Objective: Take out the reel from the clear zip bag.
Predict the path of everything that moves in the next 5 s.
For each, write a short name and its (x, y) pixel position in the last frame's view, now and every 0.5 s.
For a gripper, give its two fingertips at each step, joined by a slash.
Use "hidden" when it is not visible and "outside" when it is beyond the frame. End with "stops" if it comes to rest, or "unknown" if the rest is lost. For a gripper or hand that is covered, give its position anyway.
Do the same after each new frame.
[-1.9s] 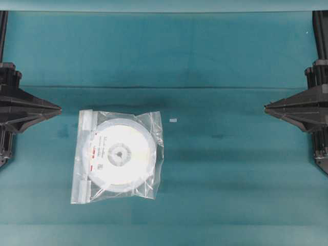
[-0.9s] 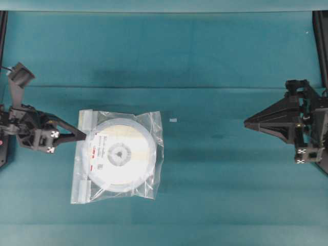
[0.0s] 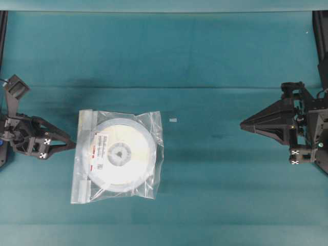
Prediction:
robot's left gripper: (69, 136)/(76, 146) (72, 139)/(80, 149) (80, 139)/(89, 150) (83, 140)/(87, 143) (84, 140)/(85, 140) stops
robot's right gripper: (245, 125)/(245, 124) (245, 125)/(245, 124) (245, 125)/(245, 124) (239, 129)/(239, 128) (206, 155)/(214, 139) (169, 162)/(183, 146) (149, 156)/(166, 145) (140, 154)/(158, 144) (143, 154)/(161, 144) (138, 153)/(157, 143) (151, 147)/(157, 145)

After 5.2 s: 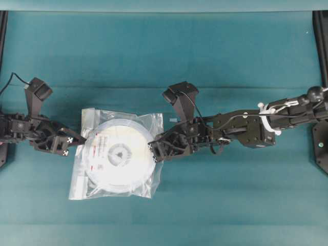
white component reel: (119, 156) (131, 155) (165, 152) (185, 149) (205, 148) (219, 148) stops
clear zip bag: (117, 154) (119, 155) (120, 155) (122, 155) (122, 154) (122, 154) (123, 154) (123, 154) (123, 154) (124, 154) (126, 154)
robot's left gripper: (86, 139)/(86, 139) (86, 139)/(87, 139) (86, 139)/(87, 139) (89, 139)/(89, 139) (89, 139)/(89, 139) (89, 139)/(89, 139) (90, 138)/(90, 139) (90, 138)/(90, 138) (89, 138)/(91, 139) (86, 135)/(99, 144) (88, 135)/(97, 147)
robot's right gripper: (152, 146)/(157, 144) (163, 144)/(167, 142) (196, 137)/(199, 135) (217, 136)/(219, 135) (240, 137)/(242, 136) (254, 138)/(256, 137) (254, 138)/(255, 138) (244, 145)/(261, 137) (237, 145)/(254, 133) (235, 145)/(252, 132) (233, 143)/(246, 126)

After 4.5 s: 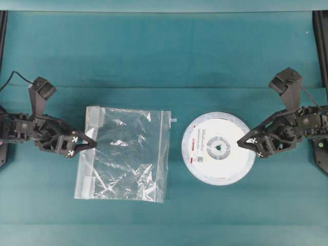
clear zip bag: (124, 154) (127, 154) (130, 154) stops
robot's left gripper: (86, 136)/(99, 145) (89, 134)/(98, 147) (76, 127)/(82, 145) (69, 118)/(69, 143) (58, 106)/(52, 140) (55, 104)/(48, 139) stops
robot's right gripper: (235, 145)/(252, 132) (233, 143)/(246, 126) (235, 141)/(242, 118) (242, 141)/(243, 111) (274, 134)/(270, 96) (280, 133)/(276, 95) stops

